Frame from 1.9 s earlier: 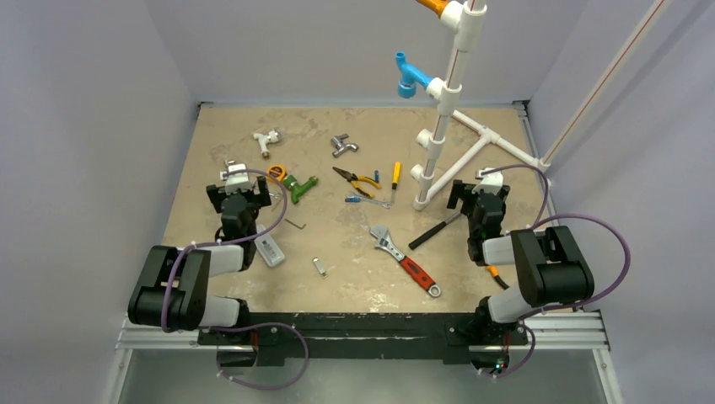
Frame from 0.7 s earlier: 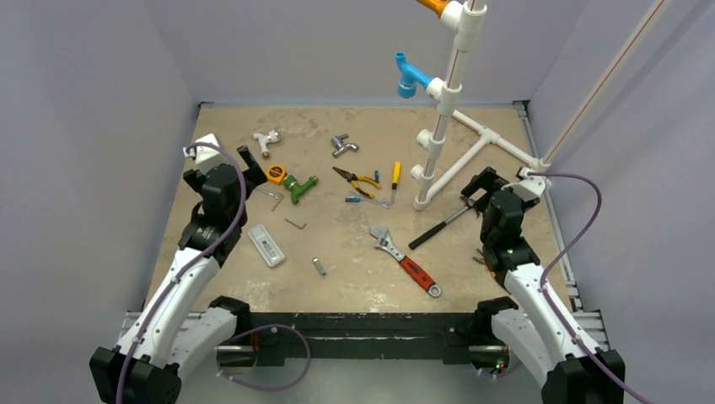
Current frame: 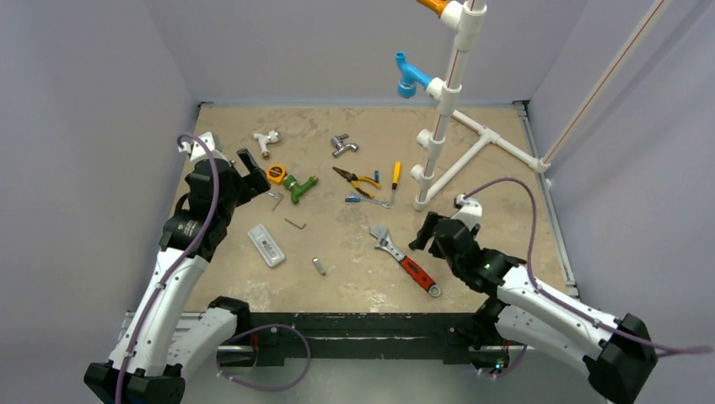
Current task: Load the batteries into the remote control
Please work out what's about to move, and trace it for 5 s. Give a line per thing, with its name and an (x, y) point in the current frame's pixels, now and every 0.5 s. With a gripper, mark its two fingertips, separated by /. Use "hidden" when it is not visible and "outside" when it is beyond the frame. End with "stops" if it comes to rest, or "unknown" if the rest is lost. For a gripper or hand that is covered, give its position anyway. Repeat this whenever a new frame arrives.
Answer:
white remote control: (266, 246) (266, 246) (266, 246) (266, 246) (266, 244) (289, 232) (313, 220) (333, 208) (320, 205) stops
white battery cover: (268, 249) (268, 249) (268, 249) hidden hidden hidden hidden (337, 211) (326, 209) stops
robot's left gripper: (229, 187)/(263, 172) (229, 191)/(262, 176) (210, 201)/(244, 185) (210, 203)/(244, 187) (209, 202)/(243, 187) (207, 203)/(241, 187) (230, 199)/(257, 184) (283, 207)/(302, 189) (297, 199)/(311, 183) (312, 193)/(315, 190) (317, 192)/(319, 190)
robot's right gripper: (419, 232)/(447, 239) (334, 280)/(359, 262) (267, 277)/(289, 255) (263, 268)/(284, 249) (270, 259)/(287, 245) (274, 259)/(287, 248) (318, 243)/(331, 231) (336, 221)/(351, 215) (327, 220)/(341, 214) (323, 219)/(337, 212) (325, 212)/(344, 201)

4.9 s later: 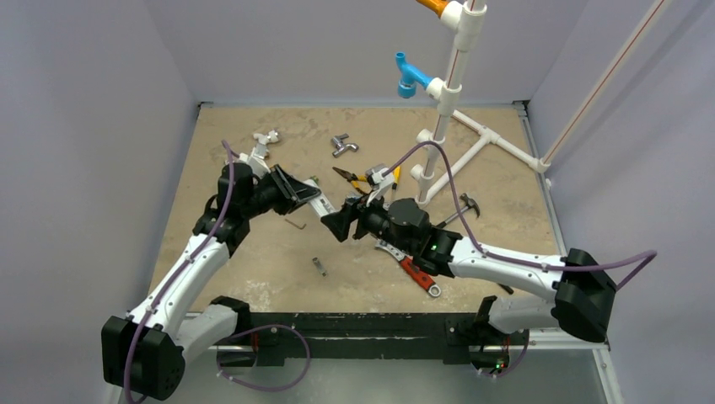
white remote control: (320, 201) (323, 200) (327, 202) (335, 217) (344, 227) stops
white battery cover: (324, 206) (327, 206) (330, 208) (338, 222) (346, 233) (350, 234) stops
robot's left gripper: (316, 193)/(318, 190) (323, 182)/(325, 181) (320, 188)/(323, 188) (335, 205)/(337, 206) (345, 215)/(347, 215) (351, 215)/(353, 215) stops
robot's right gripper: (322, 217)/(341, 206) (336, 210)/(350, 201) (353, 211)/(368, 195) (362, 240)/(369, 214) (365, 245)/(370, 223) (358, 251)/(360, 233) (352, 249)/(352, 235) stops

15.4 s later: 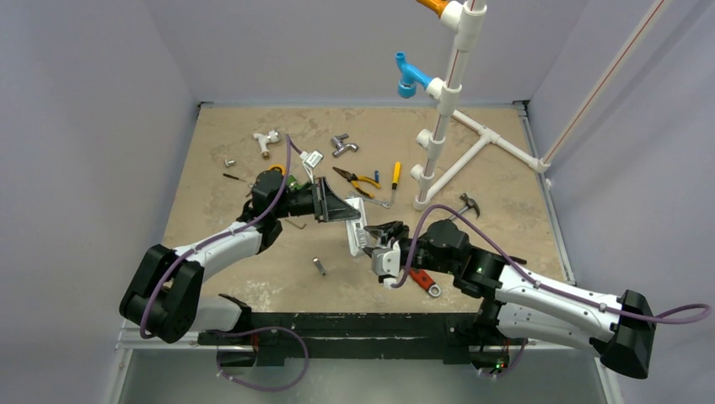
robot's right gripper: (363, 246)/(364, 228) (366, 246)/(367, 227) (368, 245)/(369, 227) (368, 248)/(369, 229) (368, 254)/(368, 232) (368, 254)/(368, 232) (368, 254)/(367, 232) (368, 254)/(367, 232) (367, 256)/(367, 232) (358, 255)/(363, 220) (352, 213)/(380, 195)

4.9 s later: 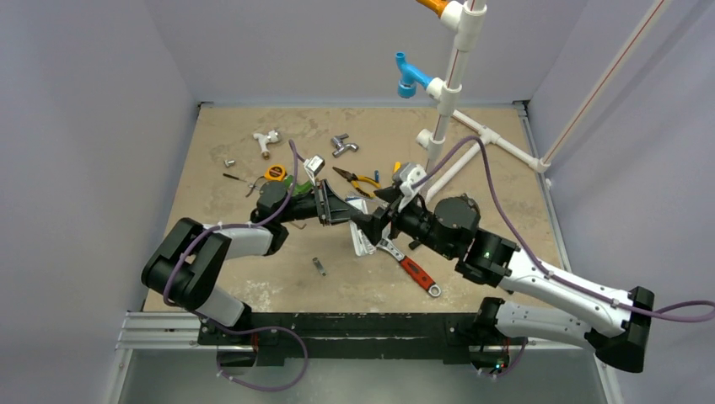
white remote control: (361, 228) (361, 228) (360, 228) (360, 228) (360, 228) (359, 228) (349, 224) (332, 218) (327, 218) (318, 214) (313, 214)
white battery cover: (368, 241) (368, 241) hidden hidden hidden (373, 290) (370, 290) (370, 290) (369, 289) (367, 286) hidden
robot's left gripper: (363, 214)/(363, 213) (362, 215)/(362, 214) (362, 215)/(362, 214) (362, 215)/(363, 214) (362, 215)/(363, 214) (362, 216)/(363, 214) (348, 210)/(350, 209) (329, 206)/(331, 204) (327, 207)/(329, 206) (312, 201)/(314, 199) (309, 203)/(311, 201)
robot's right gripper: (351, 216)/(373, 192) (357, 233)/(386, 220) (355, 247)/(378, 236) (358, 249)/(375, 240) (360, 250)/(373, 243) (370, 239)/(389, 230) (387, 265)/(395, 261) (378, 292)/(379, 291) (374, 300)/(375, 299) (366, 294)/(367, 293) (356, 283)/(357, 282)

